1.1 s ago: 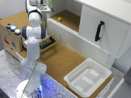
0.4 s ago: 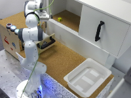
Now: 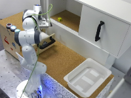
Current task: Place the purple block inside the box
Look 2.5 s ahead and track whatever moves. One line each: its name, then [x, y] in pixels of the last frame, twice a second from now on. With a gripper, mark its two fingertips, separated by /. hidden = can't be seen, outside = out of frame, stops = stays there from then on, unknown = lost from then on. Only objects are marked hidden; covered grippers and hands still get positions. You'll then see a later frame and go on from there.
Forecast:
gripper: [40, 32]/[37, 32] [44, 34]/[41, 35] [44, 35]/[42, 36] [44, 33]/[40, 34] [44, 31]/[38, 34] [44, 31]/[38, 34]

